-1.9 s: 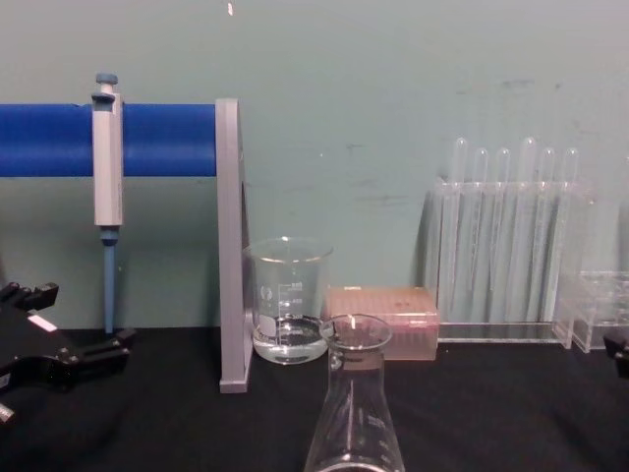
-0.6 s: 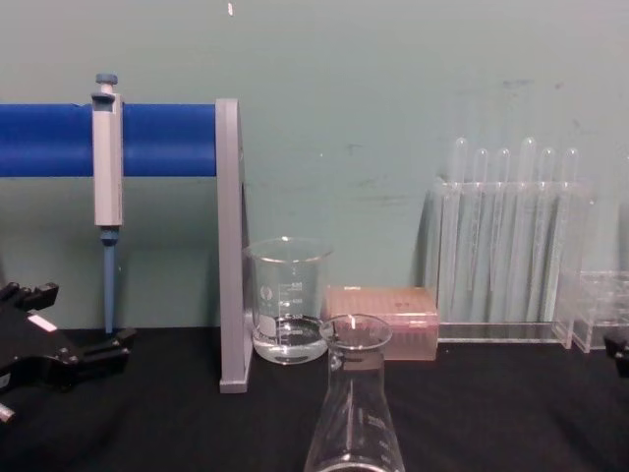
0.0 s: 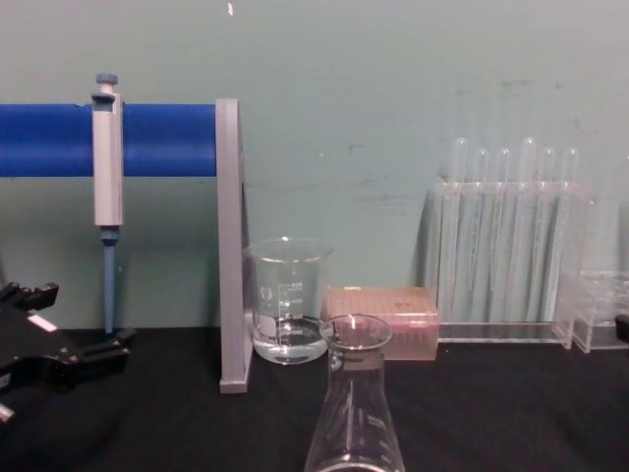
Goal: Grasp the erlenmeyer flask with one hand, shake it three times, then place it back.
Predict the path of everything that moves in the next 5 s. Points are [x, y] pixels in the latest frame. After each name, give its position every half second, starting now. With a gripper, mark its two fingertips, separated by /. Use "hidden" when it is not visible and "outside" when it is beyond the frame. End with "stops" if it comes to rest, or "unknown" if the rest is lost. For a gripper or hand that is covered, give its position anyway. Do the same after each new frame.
robot's right gripper: [624, 323]/outside [622, 309]/outside [574, 322]/[616, 274] [497, 364]/[530, 307] [441, 383]/[471, 327] [391, 386]/[420, 331] [354, 386]/[384, 334] [337, 388]/[368, 338] [326, 388]/[358, 338] [318, 387]/[352, 338] [317, 391]/[352, 341]

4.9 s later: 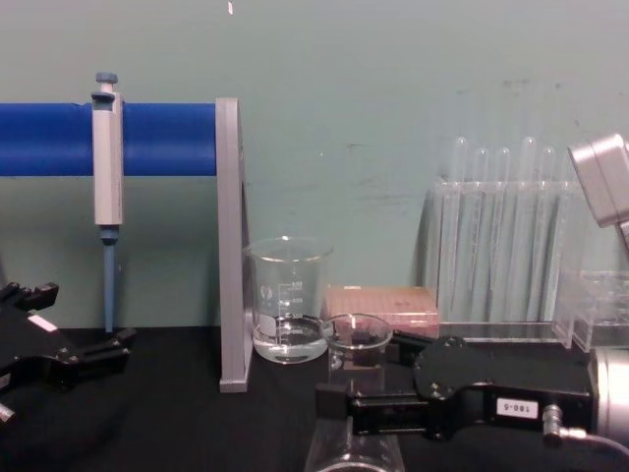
glass erlenmeyer flask: [355, 425] [355, 425] [355, 425] [356, 424] [356, 423] [365, 399] [394, 329] [443, 245] [472, 241] [446, 248] [360, 269]
robot's right gripper: [317, 391]/[352, 341] [317, 391]/[351, 341] [318, 388]/[350, 342] [324, 377]/[342, 351] [326, 375]/[341, 353] [333, 357]/[349, 337] [376, 258]/[398, 248] [425, 171]/[455, 164] [485, 153]/[519, 147] [438, 171]/[470, 162] [320, 193]/[350, 180]

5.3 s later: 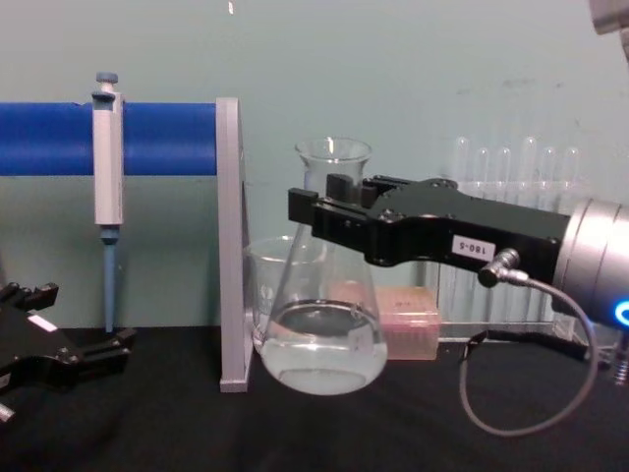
glass erlenmeyer flask: [326, 276] [439, 251] [575, 236] [538, 241] [390, 248] [376, 254] [530, 241] [613, 243] [565, 247] [439, 256] [395, 265]
robot's right gripper: [296, 198]/[327, 184] [401, 179]/[434, 167] [580, 162]/[616, 154] [525, 168]/[561, 159] [373, 170]/[406, 159] [348, 176]/[381, 165] [497, 168]/[532, 159] [619, 168]/outside [558, 172]/[593, 166] [411, 181]/[443, 172] [370, 188]/[401, 178]

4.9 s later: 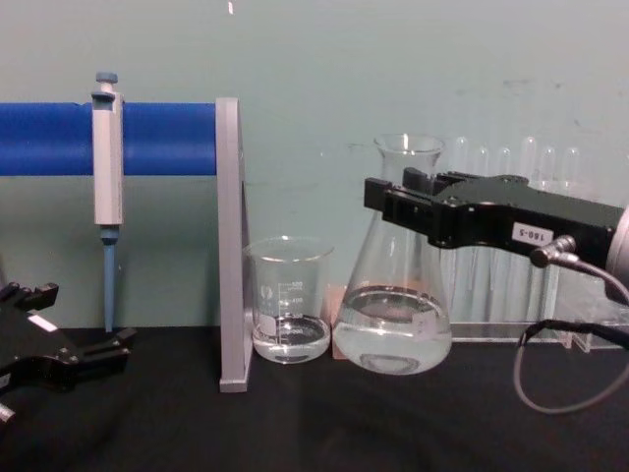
glass erlenmeyer flask: [397, 265] [388, 269] [384, 280] [379, 324] [374, 369] [368, 384] [362, 400] [359, 411] [359, 416] stops
robot's right gripper: [373, 188]/[405, 178] [361, 192]/[393, 181] [358, 196]/[389, 185] [356, 252]/[385, 238] [339, 300]/[367, 283] [326, 318]/[352, 299] [325, 347]/[351, 326] [322, 361]/[347, 339] [324, 367]/[348, 345] stops

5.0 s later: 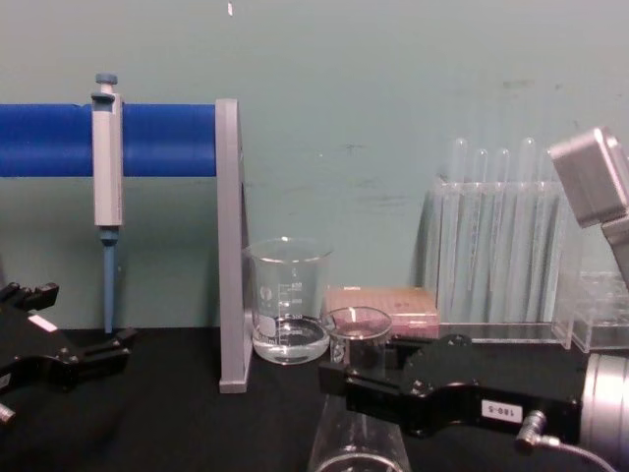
robot's right gripper: [325, 371]/[349, 350] [324, 372]/[349, 350] [312, 386]/[361, 343] [310, 387]/[364, 340] [317, 396]/[370, 346] [375, 422]/[425, 370] [481, 315]/[538, 280] [553, 223]/outside [551, 301]/outside [541, 334]/[619, 327] [542, 334]/[620, 326]

